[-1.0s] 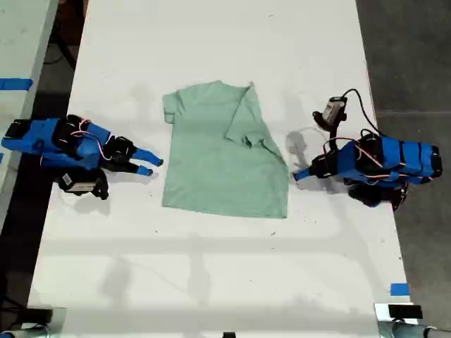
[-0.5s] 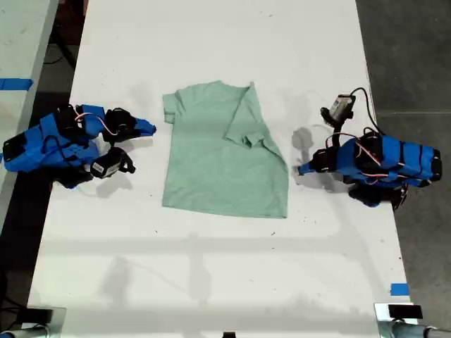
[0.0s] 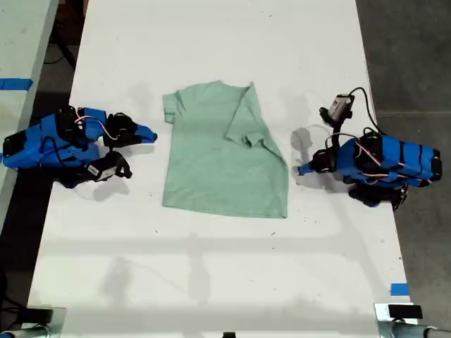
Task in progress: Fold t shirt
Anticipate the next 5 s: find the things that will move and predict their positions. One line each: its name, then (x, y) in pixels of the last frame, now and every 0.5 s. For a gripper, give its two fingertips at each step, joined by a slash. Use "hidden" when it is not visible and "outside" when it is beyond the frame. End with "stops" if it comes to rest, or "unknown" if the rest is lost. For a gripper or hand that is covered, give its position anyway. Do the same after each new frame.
light green t-shirt: (222, 154) (222, 154) (222, 154) (222, 154) (222, 154) (222, 155) (225, 158) (229, 165) stops
robot's left gripper: (156, 142)/(156, 141) (155, 146)/(155, 146) (155, 94)/(168, 91) (166, 99)/(179, 99) (166, 103)/(178, 102) (169, 106)/(169, 106) (198, 102)/(199, 102) (215, 130)/(226, 137) (164, 112)/(167, 110) (162, 154)/(162, 154) (156, 144)/(156, 144)

